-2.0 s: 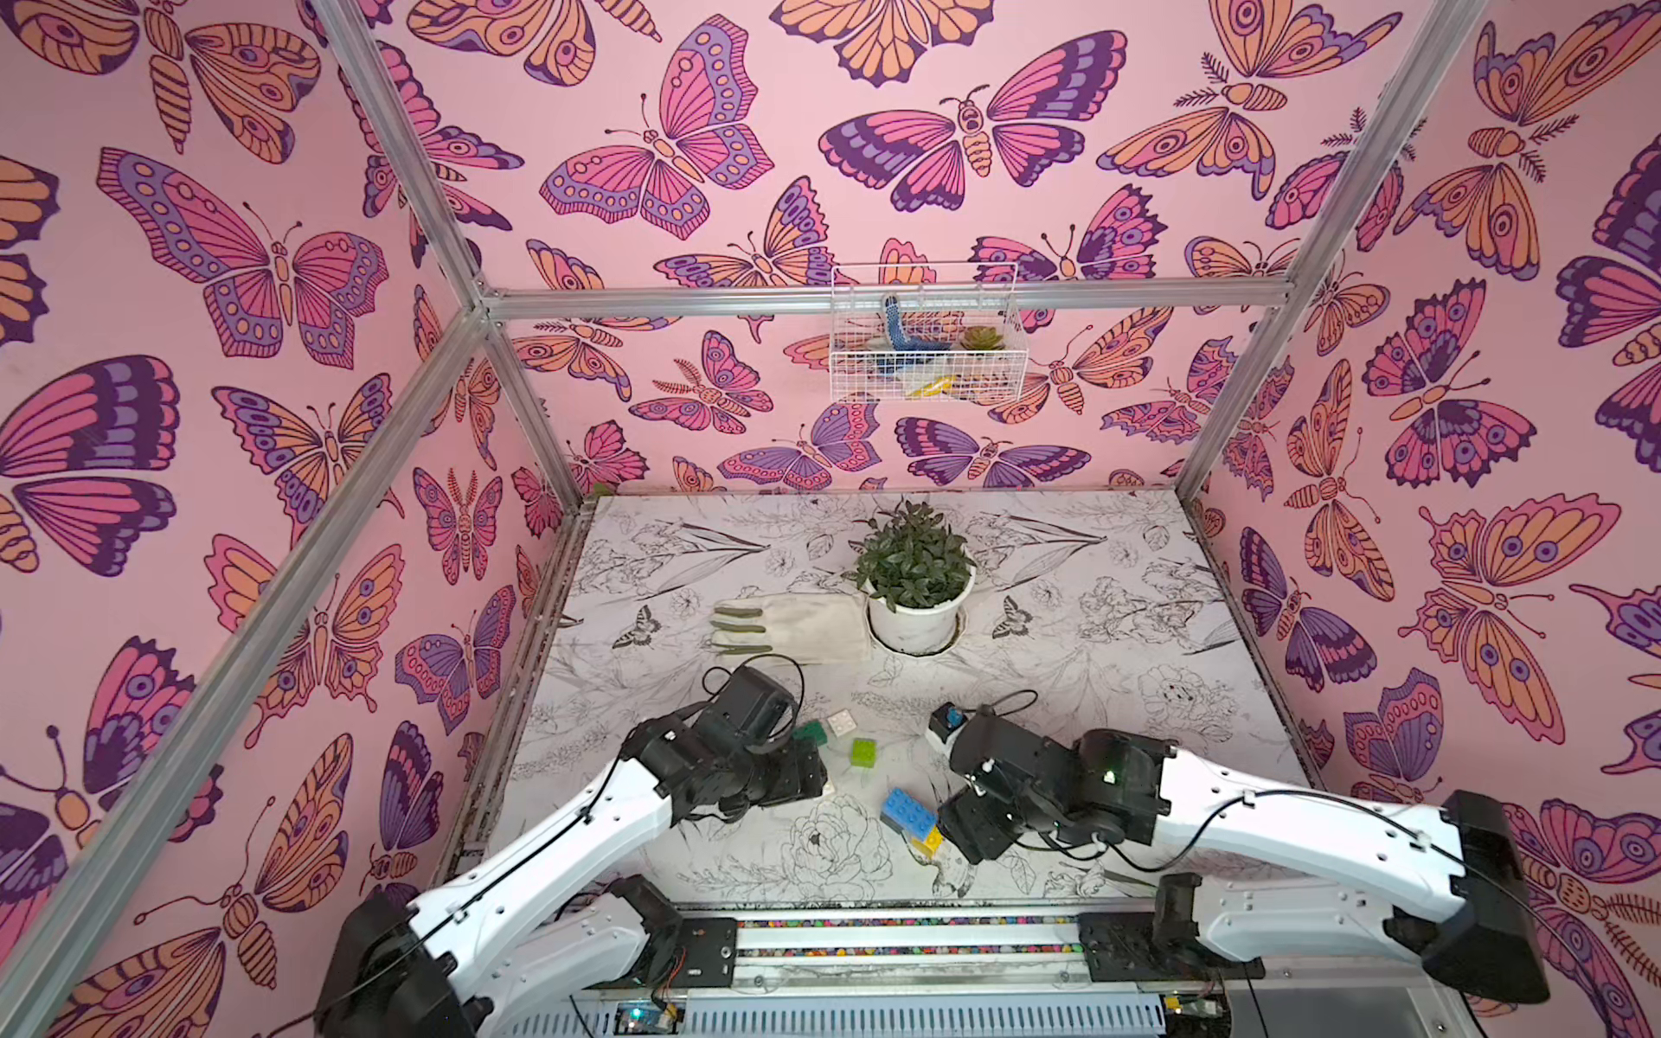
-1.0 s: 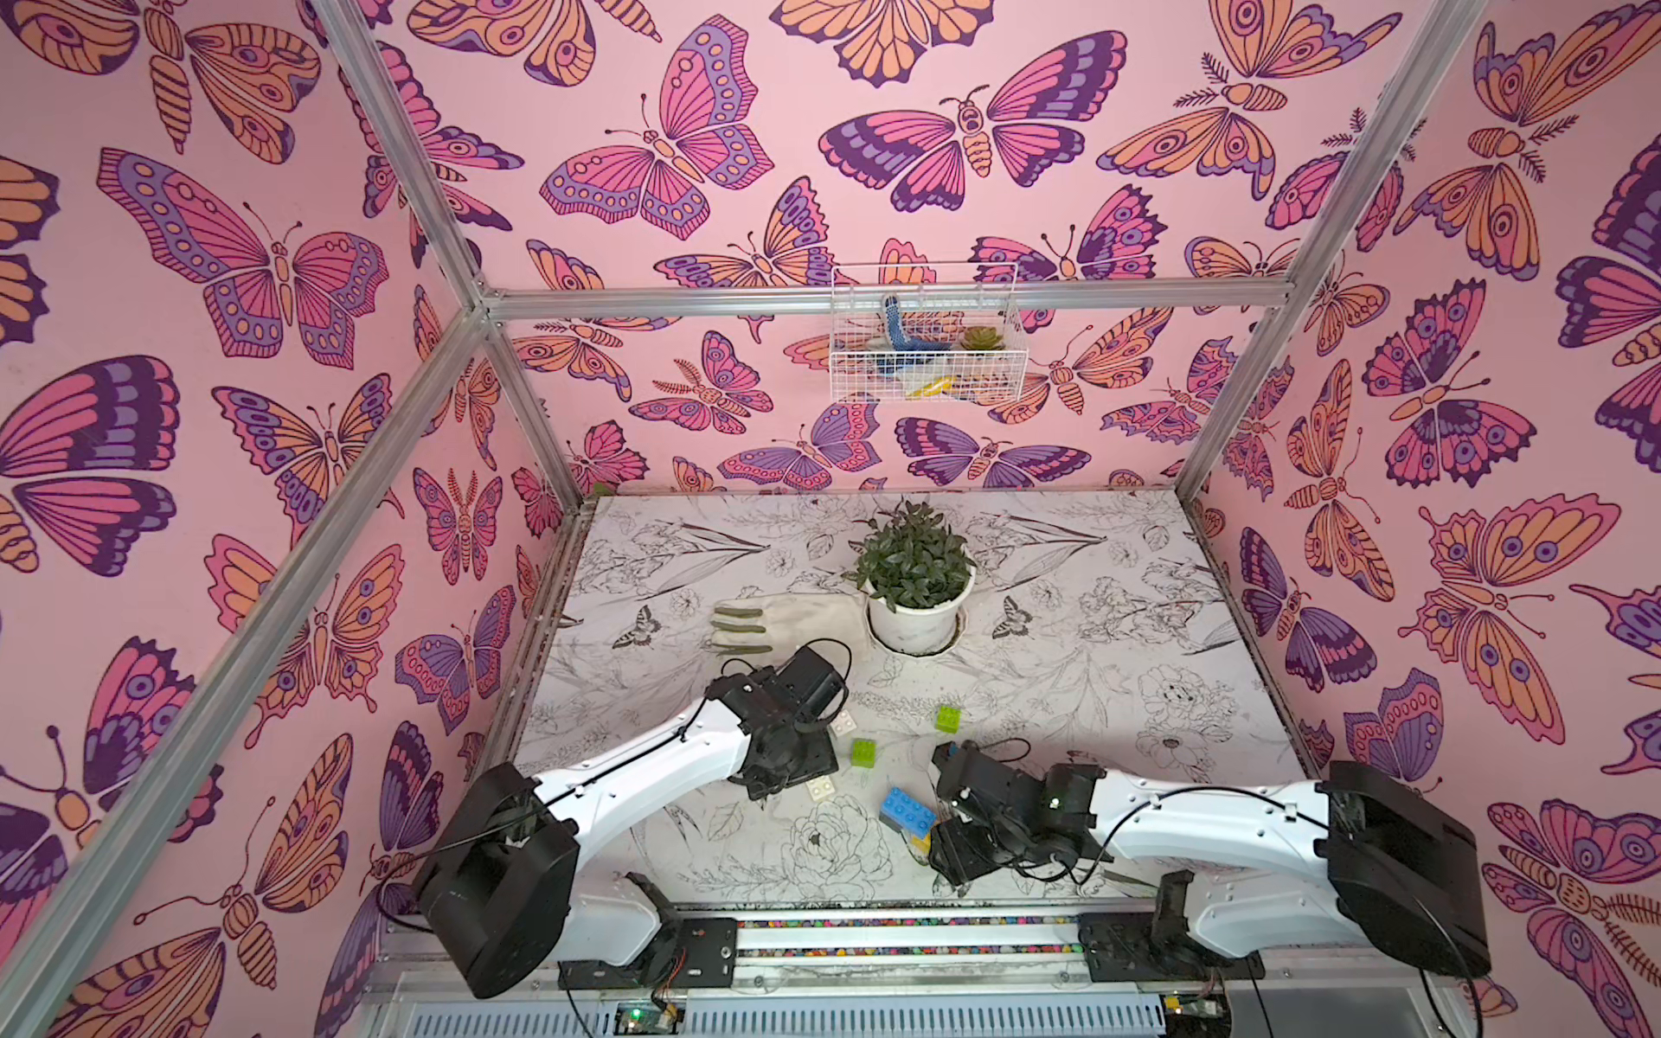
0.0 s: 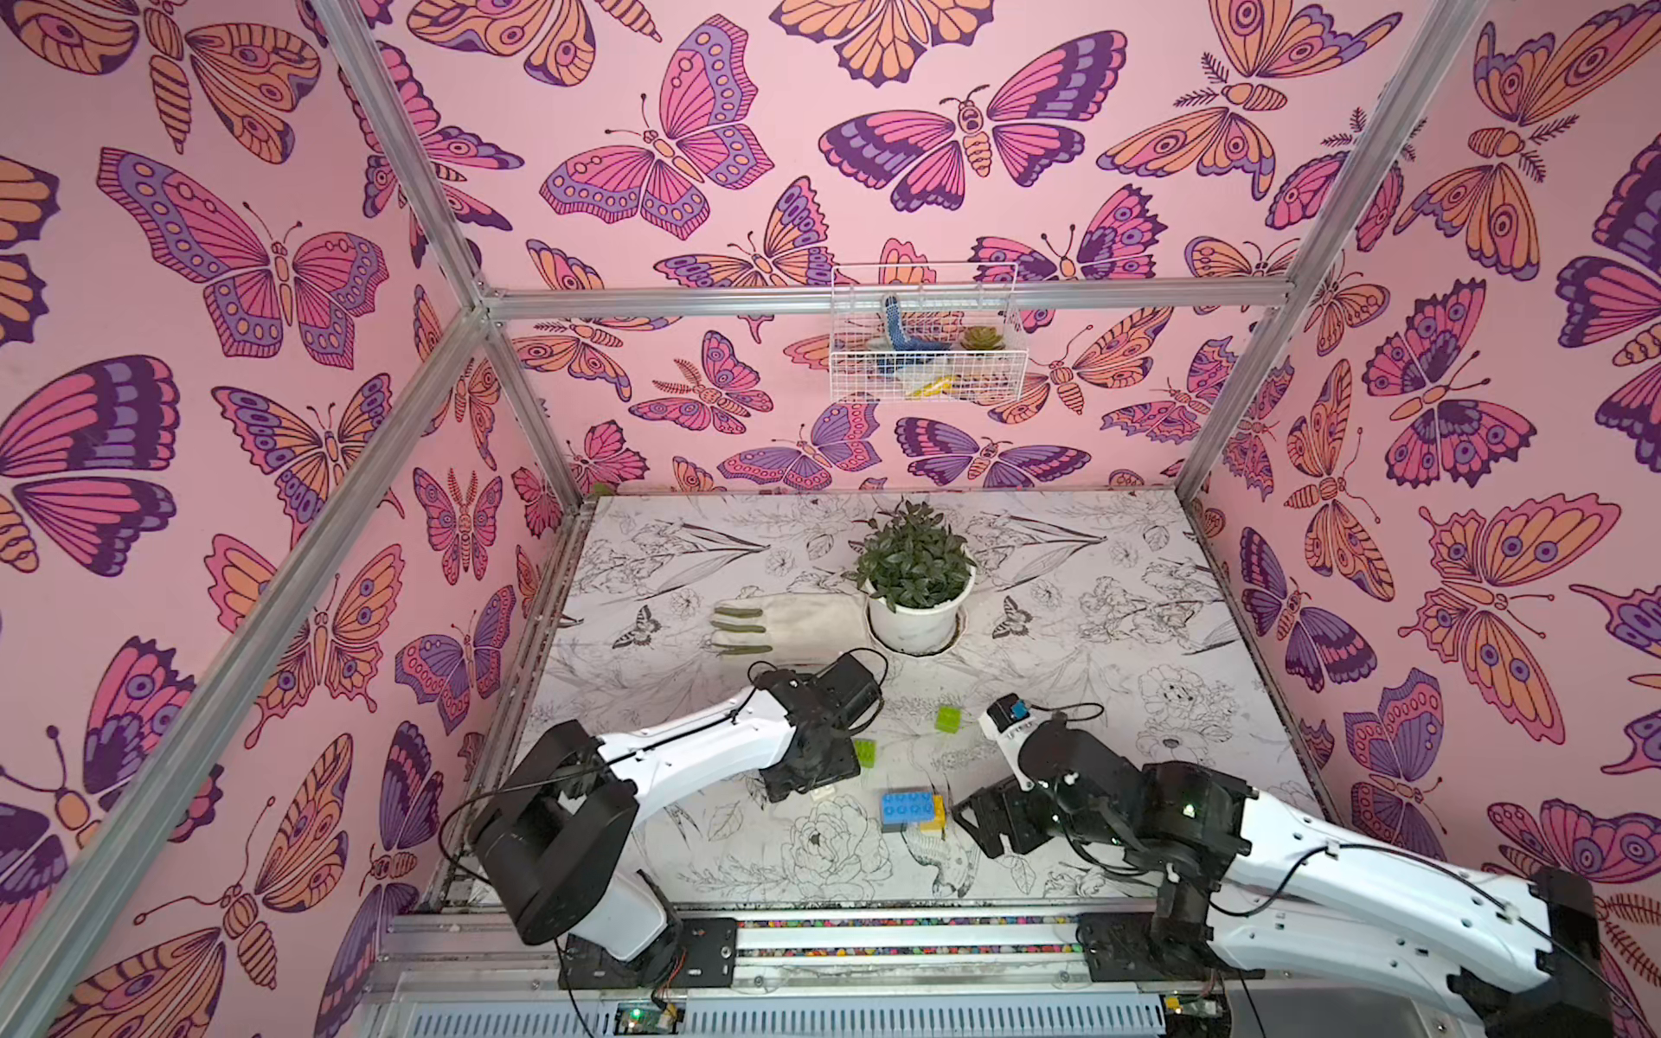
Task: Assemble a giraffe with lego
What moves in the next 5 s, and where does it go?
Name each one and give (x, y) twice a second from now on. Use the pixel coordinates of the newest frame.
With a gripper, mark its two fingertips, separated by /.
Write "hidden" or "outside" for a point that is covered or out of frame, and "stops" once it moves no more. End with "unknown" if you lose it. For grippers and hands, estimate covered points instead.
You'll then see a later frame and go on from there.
robot's left gripper: (789, 784)/(839, 768) (801, 790)/(843, 772) (807, 797)/(833, 785) (843, 775)/(868, 769) (882, 791)/(908, 788) (887, 807)/(913, 804) stops
robot's right gripper: (952, 813)/(1008, 788) (952, 795)/(1012, 769) (958, 784)/(1018, 759) (971, 794)/(1031, 771) (980, 800)/(1041, 780) (979, 797)/(1040, 777) stops

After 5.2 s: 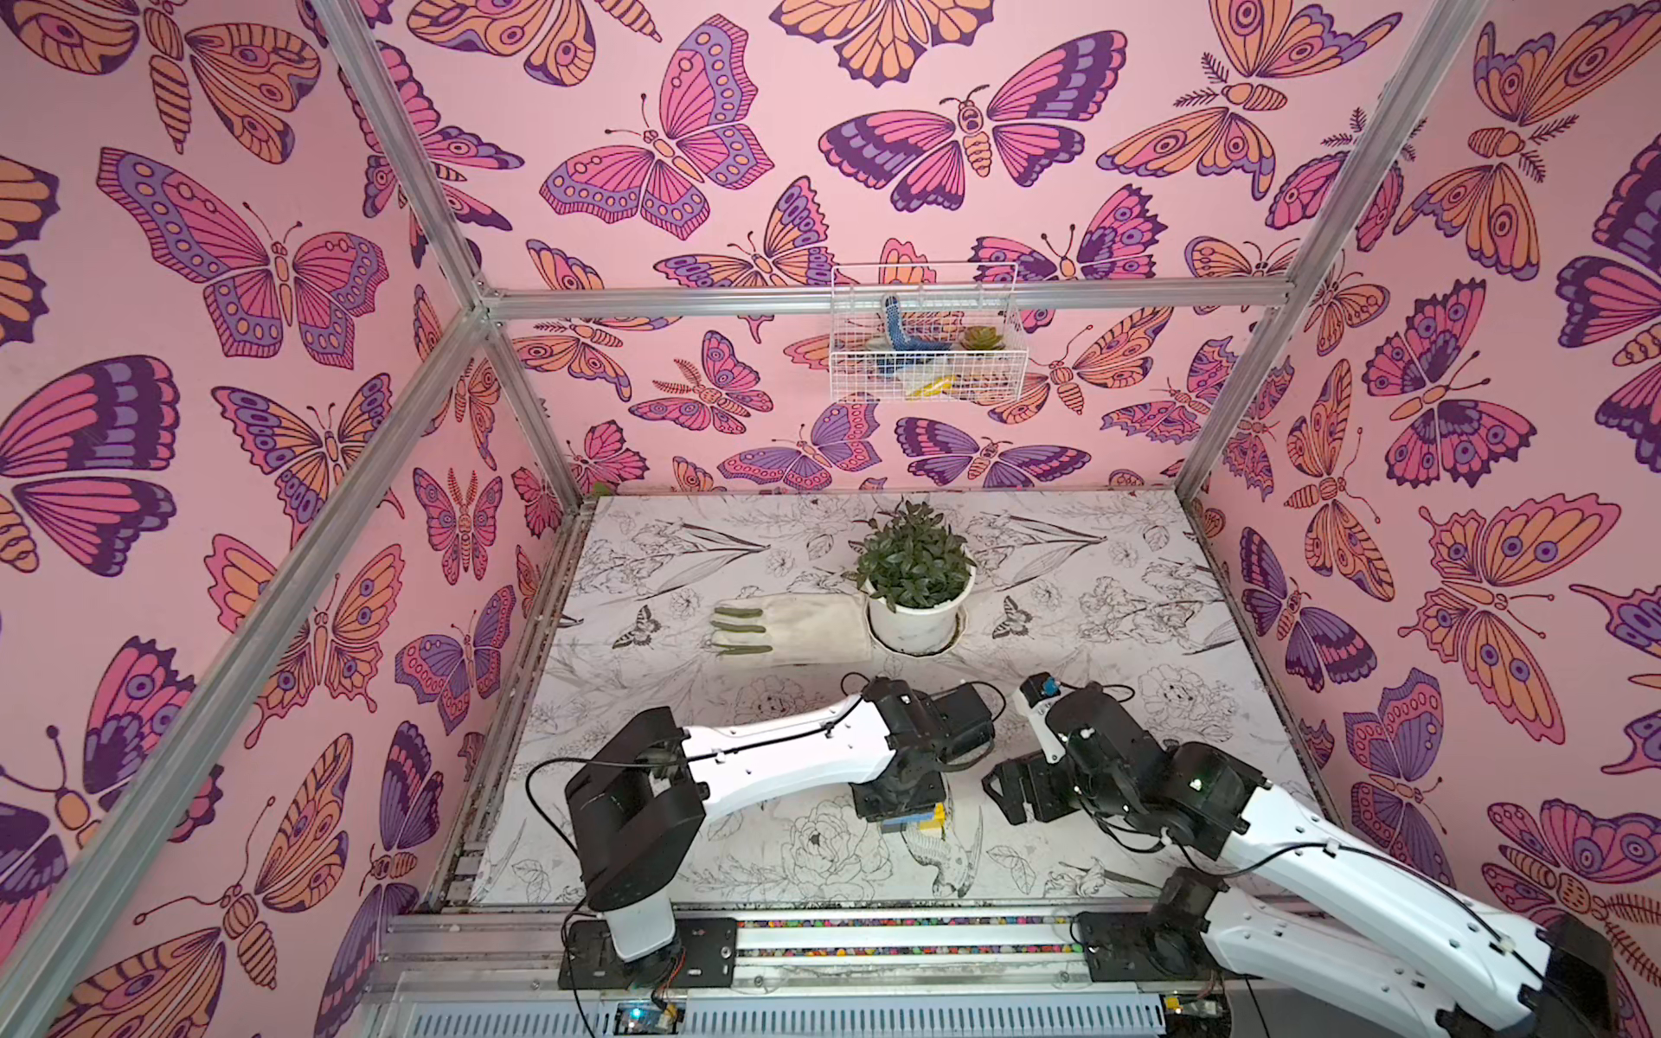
robot's left gripper: (883, 810)/(909, 805) (882, 811)/(907, 808) (882, 811)/(908, 807) (884, 808)/(910, 805) (881, 809)/(920, 805) (882, 807)/(921, 803) (843, 777)/(884, 769) (763, 792)/(802, 776) (721, 819)/(757, 795) stops
robot's right gripper: (985, 785)/(1045, 767) (989, 780)/(1050, 763) (991, 777)/(1053, 761) (994, 774)/(1056, 759) (996, 771)/(1058, 757) (997, 769)/(1059, 756) (987, 780)/(1045, 763) (912, 864)/(951, 804) (830, 906)/(861, 837) (836, 914)/(857, 857) (833, 909)/(850, 862)

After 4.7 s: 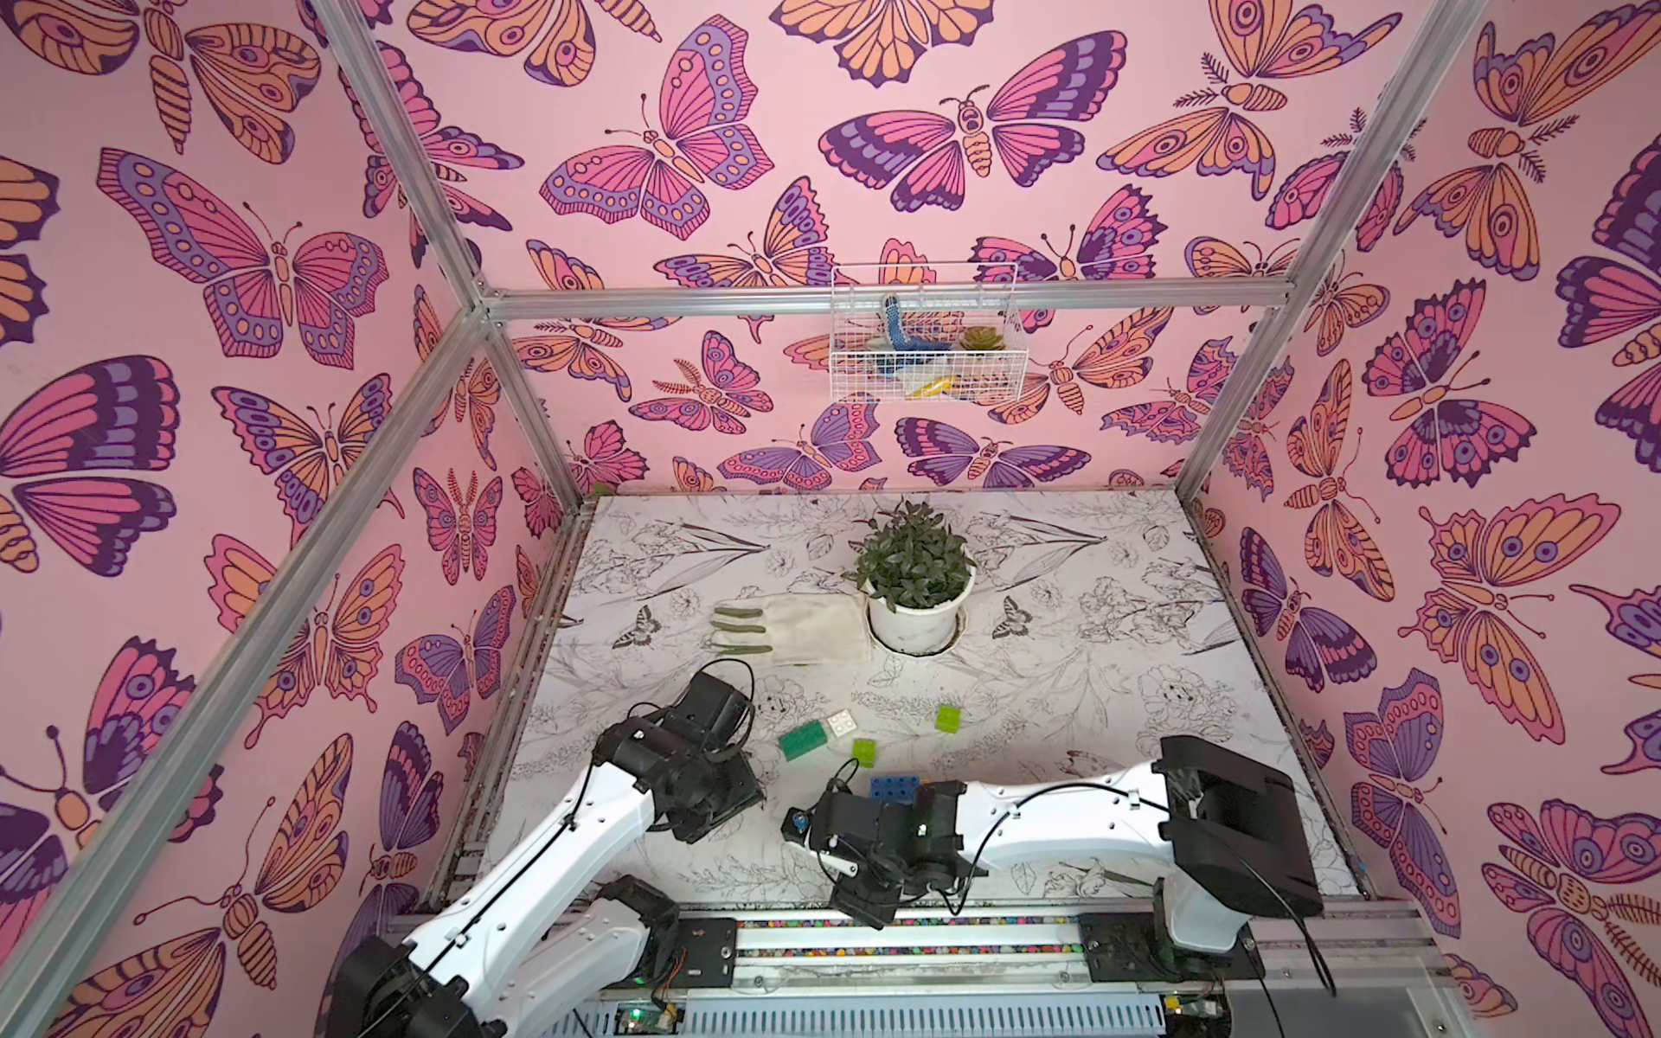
white lego brick: hidden hidden hidden hidden (919, 734) (901, 768) (888, 776) stops
robot's left gripper: (717, 817)/(753, 794) (713, 815)/(750, 791) (712, 813)/(748, 790) (714, 814)/(757, 788) (726, 808)/(788, 786) (740, 834)/(804, 818) stops
robot's right gripper: (835, 908)/(853, 860) (835, 911)/(851, 867) (836, 899)/(845, 875) (849, 871)/(859, 848) (918, 748)/(927, 725) (903, 785)/(905, 761) (891, 792)/(892, 770) stops

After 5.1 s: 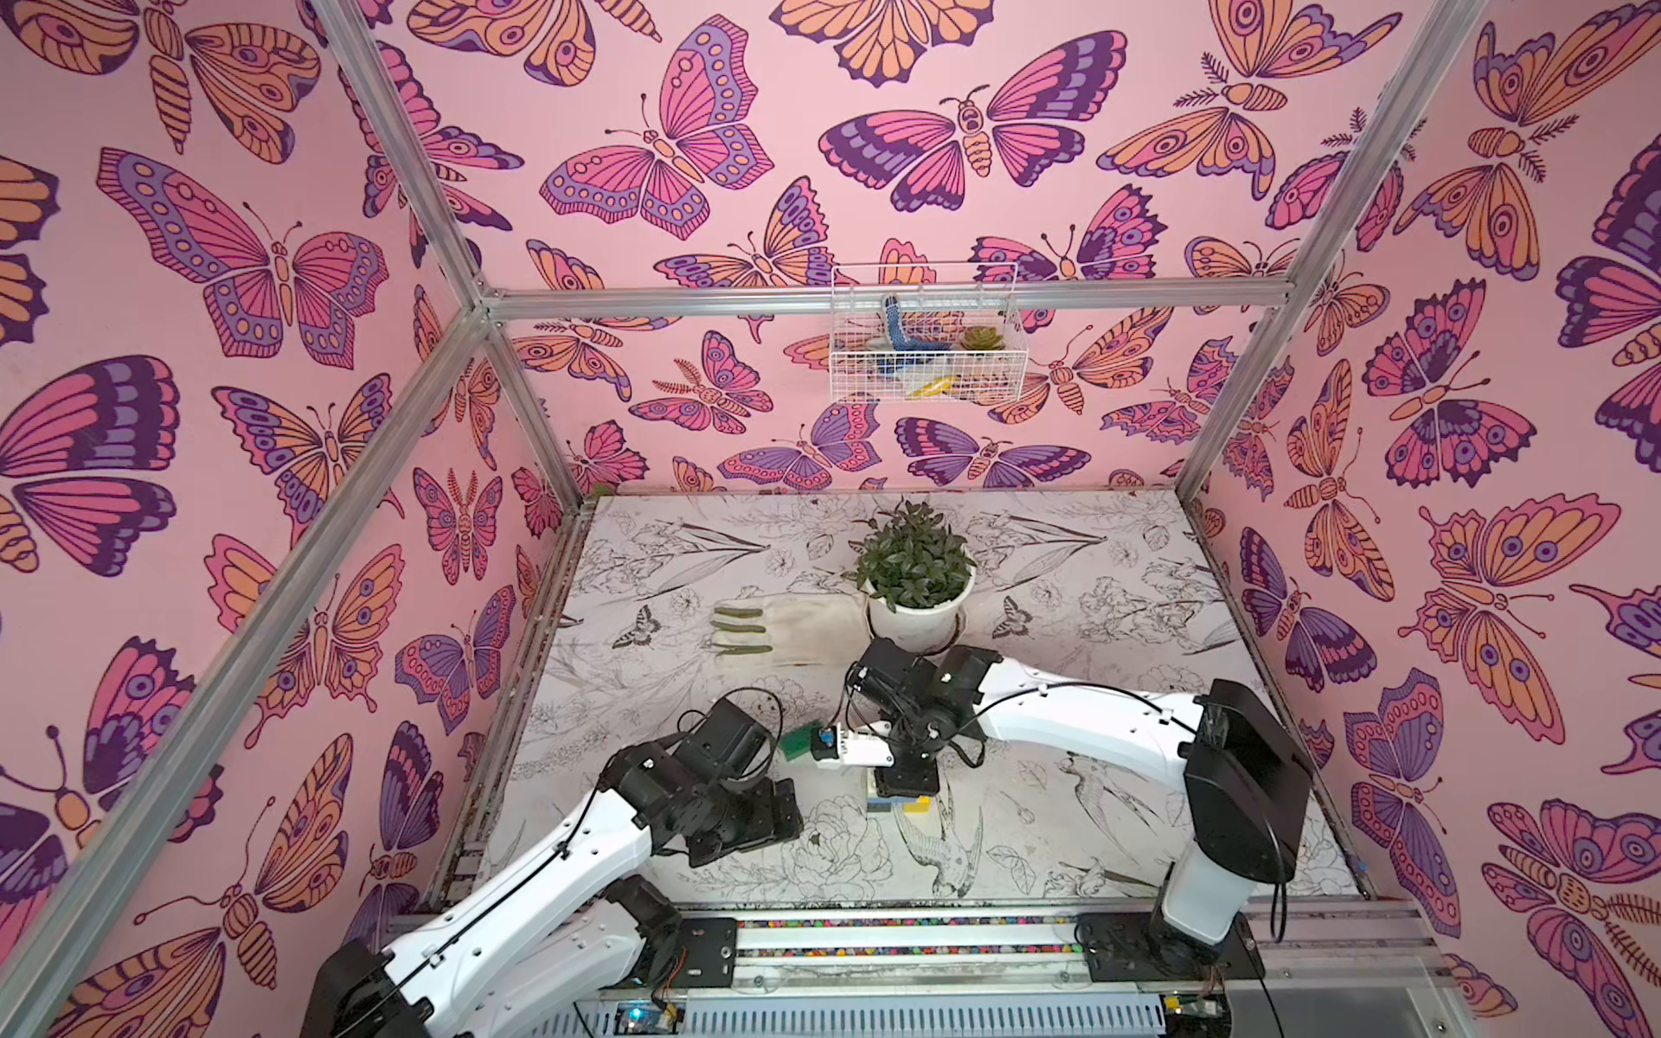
robot's left gripper: (737, 844)/(801, 825) (738, 841)/(803, 822) (737, 841)/(801, 822) (743, 832)/(807, 813) (757, 816)/(820, 798) (779, 775)/(843, 772) (782, 780)/(845, 778) (780, 782)/(843, 780) (798, 765)/(861, 793) (796, 766)/(857, 806) (795, 772)/(854, 816)
robot's right gripper: (880, 794)/(879, 772) (879, 794)/(879, 771) (876, 773)/(884, 734) (932, 687)/(955, 660) (939, 711)/(960, 687) (940, 729)/(959, 705) (934, 736)/(951, 711) (935, 744)/(946, 725) (944, 738)/(953, 722) (905, 757)/(910, 736) (884, 752)/(889, 731)

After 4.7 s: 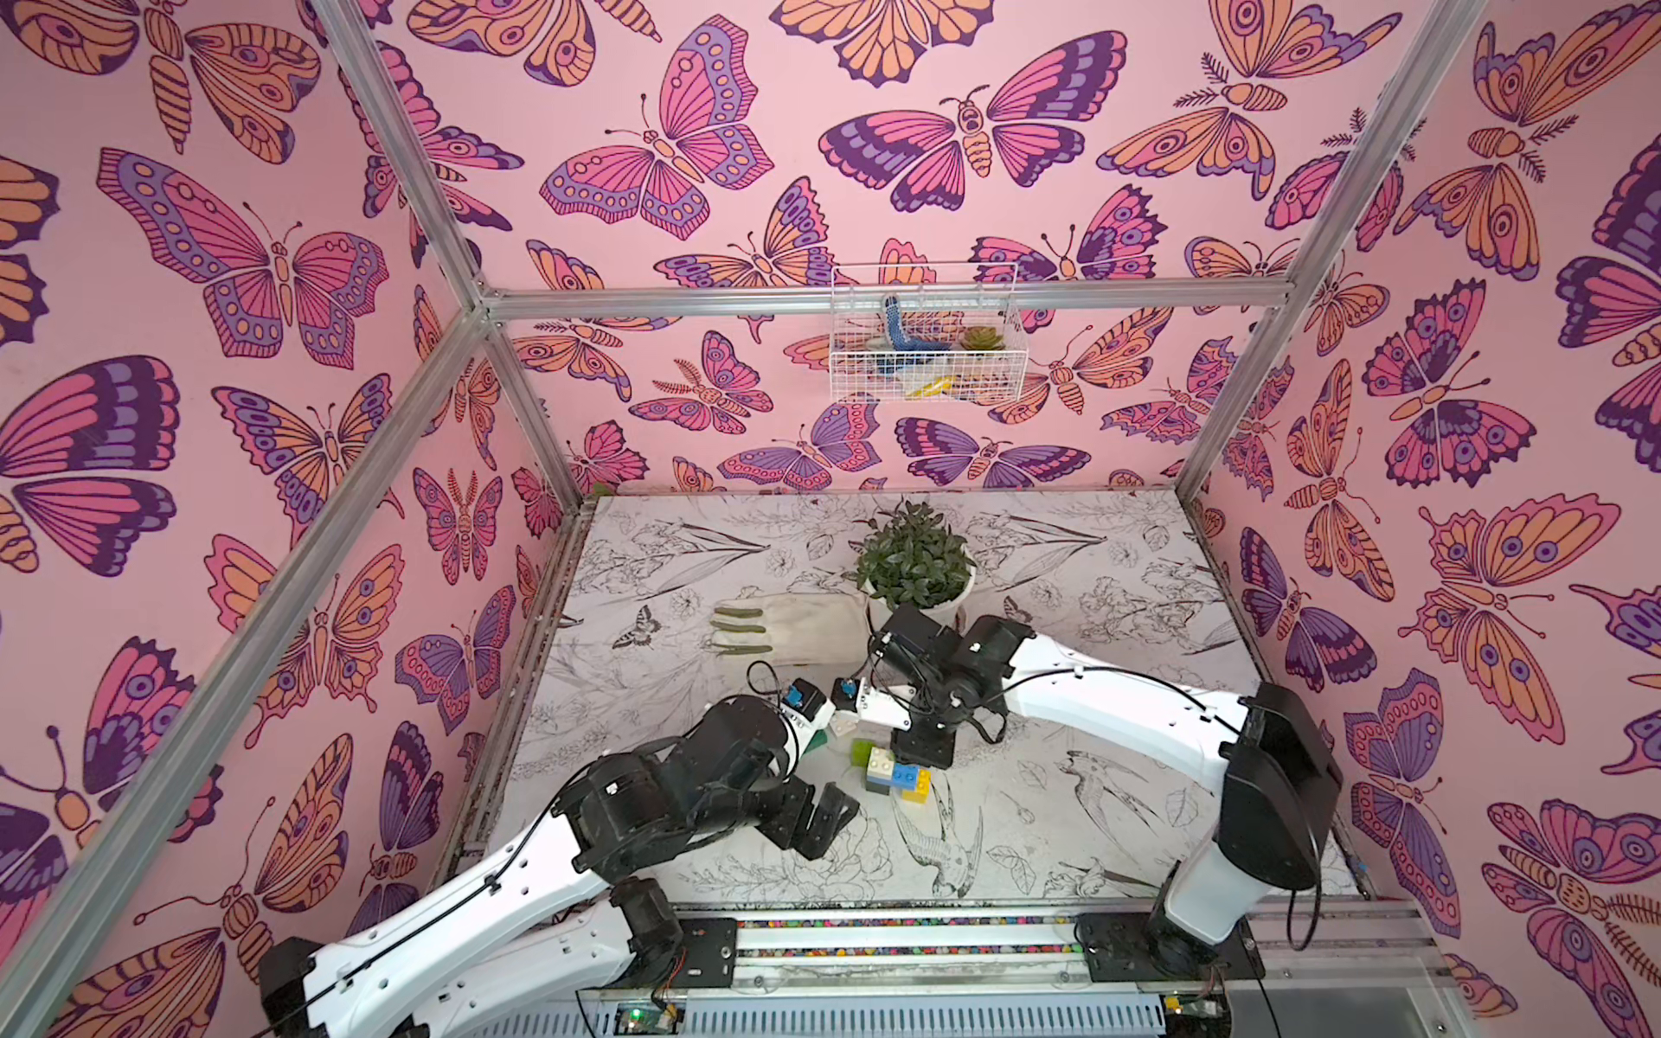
robot's left gripper: (796, 767)/(856, 808) (792, 770)/(852, 813) (790, 770)/(851, 812) (791, 771)/(851, 813) (791, 771)/(852, 814) (789, 770)/(850, 811) (765, 761)/(829, 783) (783, 751)/(847, 751) (830, 750)/(882, 750) stops
robot's right gripper: (898, 759)/(902, 738) (880, 760)/(884, 738) (879, 768)/(882, 746) (876, 768)/(880, 746) (876, 770)/(881, 749) (883, 781)/(887, 760) (906, 823)/(917, 775) (941, 750)/(982, 707) (968, 737)/(1026, 717) (975, 731)/(1035, 713) (981, 722)/(1042, 706)

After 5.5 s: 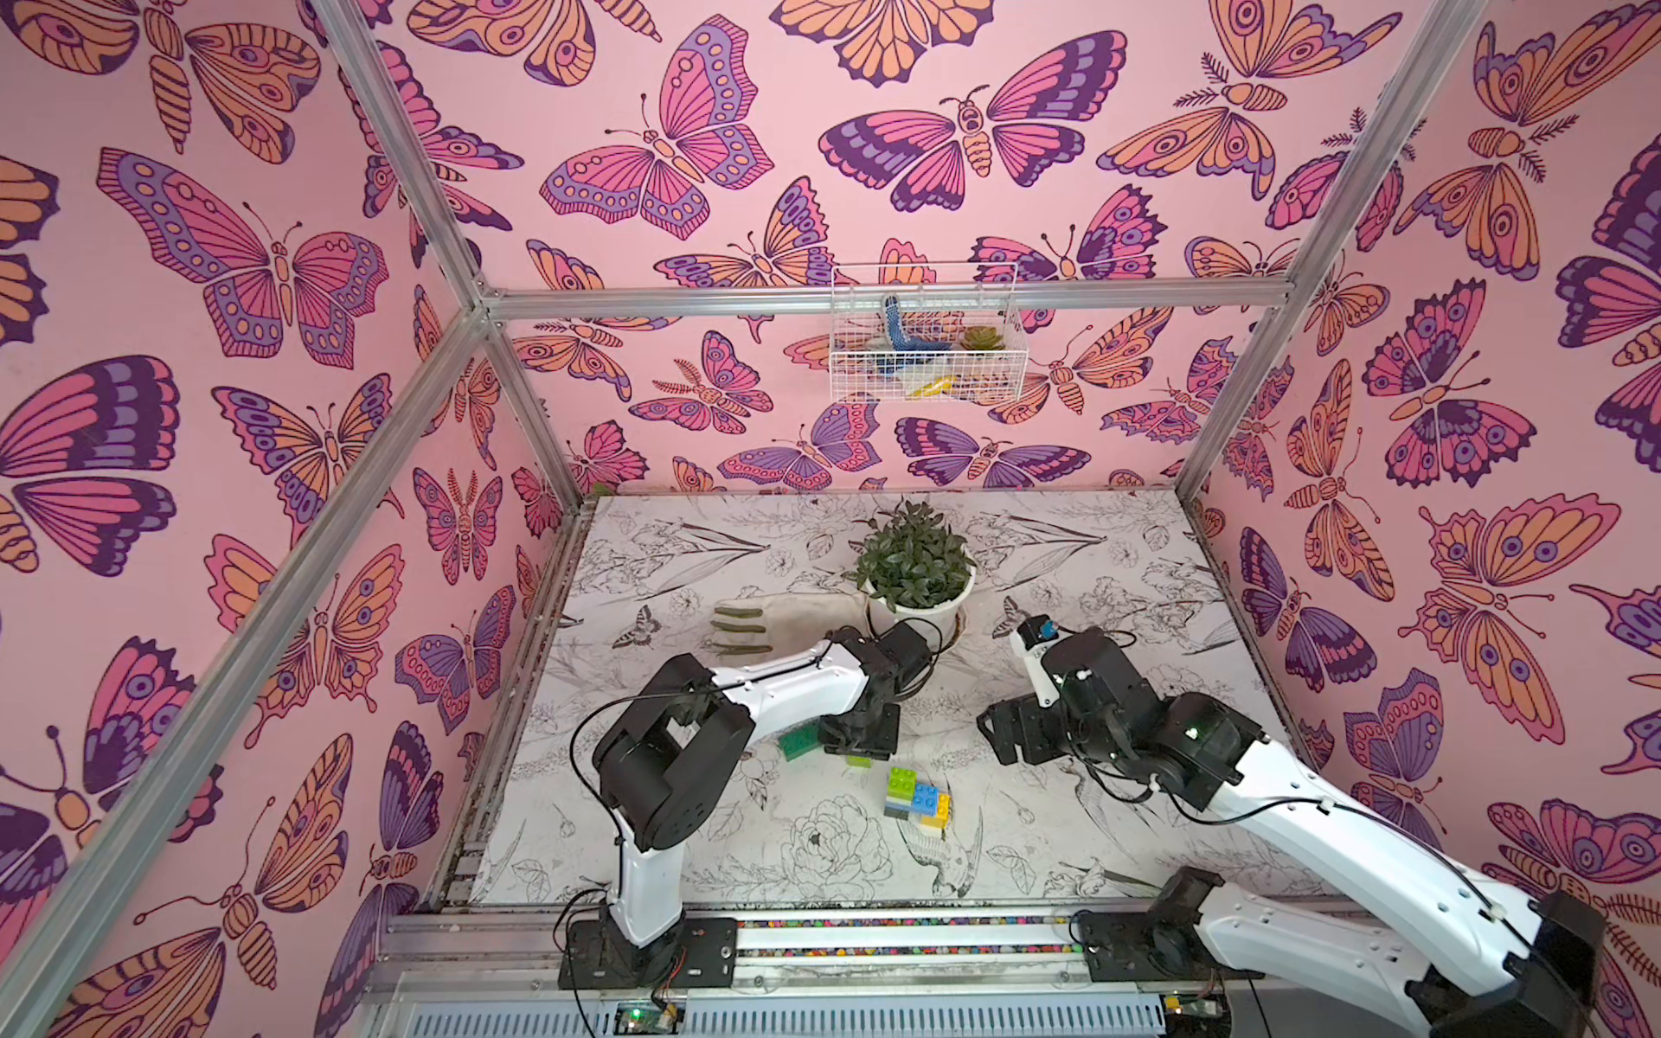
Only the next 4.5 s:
robot's left gripper: (848, 750)/(876, 753) (846, 750)/(879, 753) (851, 750)/(879, 753) (853, 750)/(876, 753) (850, 736)/(874, 738) (878, 742)/(904, 745) (890, 765)/(916, 769) stops
robot's right gripper: (980, 721)/(1041, 705) (979, 722)/(1040, 706) (979, 722)/(1039, 706) (982, 719)/(1043, 704) (988, 718)/(1051, 703) (1004, 736)/(1069, 723) (1005, 738)/(1070, 725) (1001, 755)/(1063, 740) stops

